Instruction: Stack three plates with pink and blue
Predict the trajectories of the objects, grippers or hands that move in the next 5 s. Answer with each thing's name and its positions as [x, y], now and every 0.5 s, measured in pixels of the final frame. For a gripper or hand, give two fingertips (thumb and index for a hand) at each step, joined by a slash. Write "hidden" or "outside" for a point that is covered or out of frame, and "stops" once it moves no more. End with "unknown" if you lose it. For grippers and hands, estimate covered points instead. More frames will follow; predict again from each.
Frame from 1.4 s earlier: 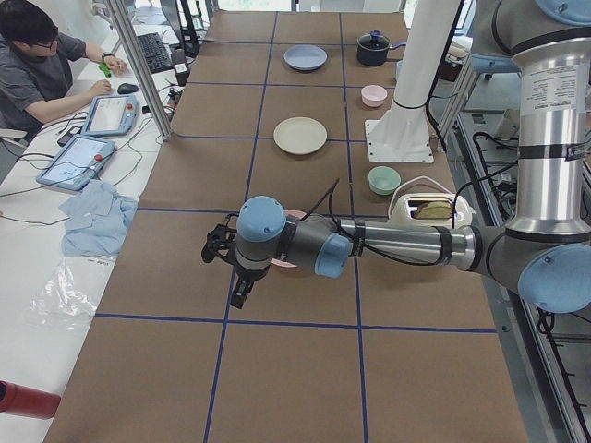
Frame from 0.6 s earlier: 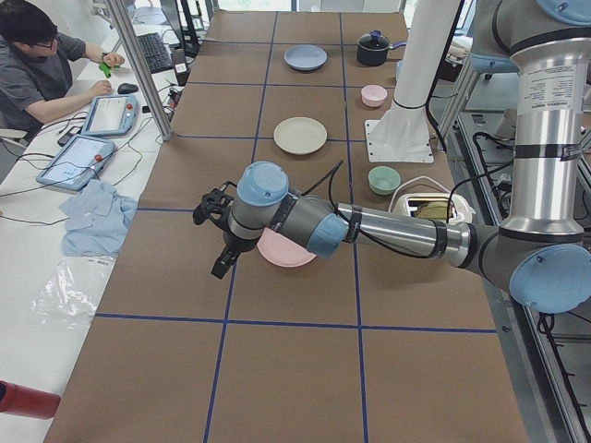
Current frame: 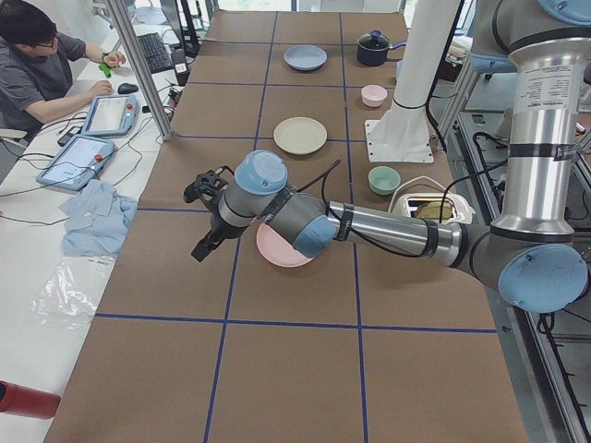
pink plate: [290, 238] [290, 238] [290, 238] [290, 238] [290, 238] [292, 237] [295, 235] [297, 230] [292, 210] [280, 162] [277, 127]
hand on the left: [108, 84]/[114, 88] [108, 84]/[114, 88] [108, 84]/[114, 88] [108, 84]/[114, 88] [108, 84]/[114, 88] [108, 84]/[114, 88] [108, 84]/[114, 88] [108, 84]/[114, 88] [97, 77]/[102, 79] [52, 51]/[56, 44] [23, 35]/[25, 24]
robot's left gripper: [195, 258]/[221, 235] [193, 265]/[219, 243] [207, 268]/[230, 245] [227, 280]/[243, 255] [252, 276]/[261, 251] [273, 272]/[278, 254] [282, 267]/[286, 254] [290, 258]/[291, 257] [279, 234]/[279, 233] [261, 181]/[261, 179] [274, 144]/[274, 143]
robot's right gripper: outside [288, 5]/outside [288, 6]/[285, 1] [288, 7]/[285, 1] [289, 7]/[286, 2] [290, 7]/[288, 2] stops

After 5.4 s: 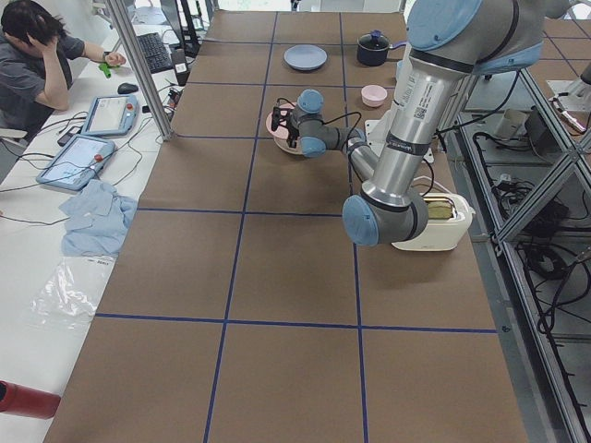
pink plate: [293, 123] [297, 131] stops
blue plate: [305, 57] [305, 57] [305, 57] [305, 57] [305, 57] [305, 57] [305, 57] [305, 57] [307, 58] [308, 58] [299, 75]
hand on the left: [31, 43]/[28, 34] [28, 37]/[28, 23] [30, 35]/[32, 21] [35, 36]/[38, 23] [41, 37]/[43, 25] [52, 41]/[55, 31] [65, 46]/[68, 38] [76, 50]/[80, 43] [68, 47]/[71, 41] [59, 45]/[63, 38] [56, 43]/[58, 35]
robot's left gripper: [289, 141]/[289, 141] [295, 146]/[295, 145] [296, 149]/[296, 148] [295, 152]/[297, 137] [285, 158]/[292, 139] [266, 168]/[277, 150] [257, 171]/[270, 153] [256, 171]/[269, 153] [256, 171]/[269, 153] [256, 172]/[269, 154] [251, 178]/[265, 160]
robot's right gripper: [294, 9]/[291, 4] [294, 9]/[291, 4] [294, 9]/[292, 5] [294, 9]/[292, 5] [296, 14]/[295, 10] [300, 31]/[298, 25] [304, 43]/[302, 38] [305, 47]/[303, 43] [306, 49]/[306, 47] [302, 49]/[302, 48] [271, 56]/[271, 56]

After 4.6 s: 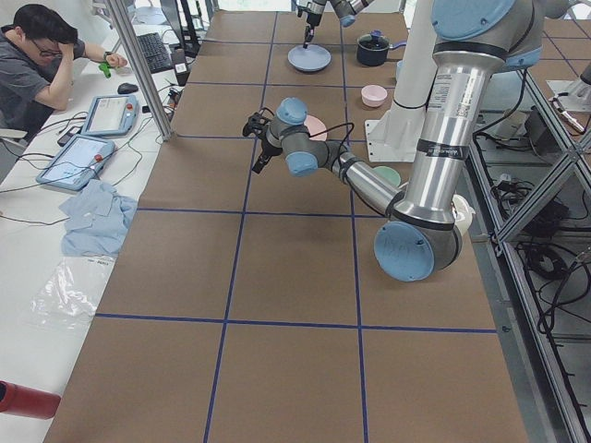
blue plate: [308, 58] [298, 77] [287, 96] [277, 115] [285, 124] [293, 129] [297, 129] stops
hand on the left: [58, 44]/[62, 38] [55, 42]/[58, 35] [53, 41]/[54, 31] [50, 39]/[50, 28] [38, 37]/[39, 25] [28, 35]/[29, 23] [22, 35]/[22, 24] [17, 36]/[16, 25] [14, 37]/[14, 27] [11, 39]/[12, 28] [25, 37]/[28, 29]
robot's left gripper: [256, 172]/[269, 154] [249, 180]/[263, 163] [216, 216]/[237, 200] [193, 254]/[218, 238] [193, 257]/[218, 240] [193, 257]/[218, 240] [192, 258]/[218, 241] [192, 258]/[217, 240] [193, 259]/[217, 241] [200, 285]/[223, 265] [207, 329]/[227, 301]
robot's right gripper: [300, 49]/[299, 49] [267, 57]/[267, 57] [256, 69]/[256, 68] [279, 99]/[280, 99] [293, 110]/[293, 110] [296, 112]/[296, 112] [300, 110]/[300, 110] [302, 111]/[303, 109] [297, 105]/[300, 96] [275, 75]/[276, 65] [261, 47]/[260, 37]

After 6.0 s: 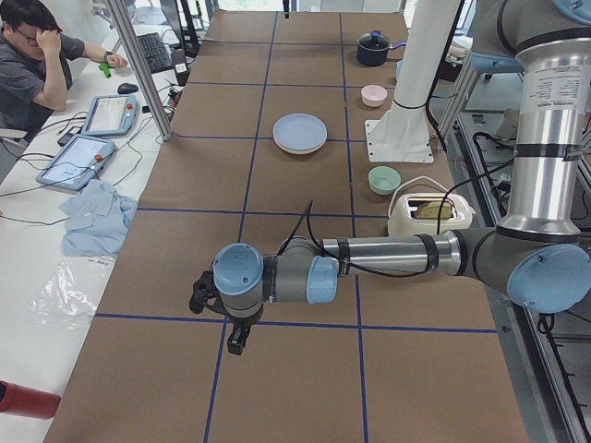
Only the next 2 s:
hand on the left: [38, 39]/[40, 30] [47, 40]/[50, 33] [58, 37]/[62, 27] [84, 47]/[89, 42] [110, 60]/[115, 60]

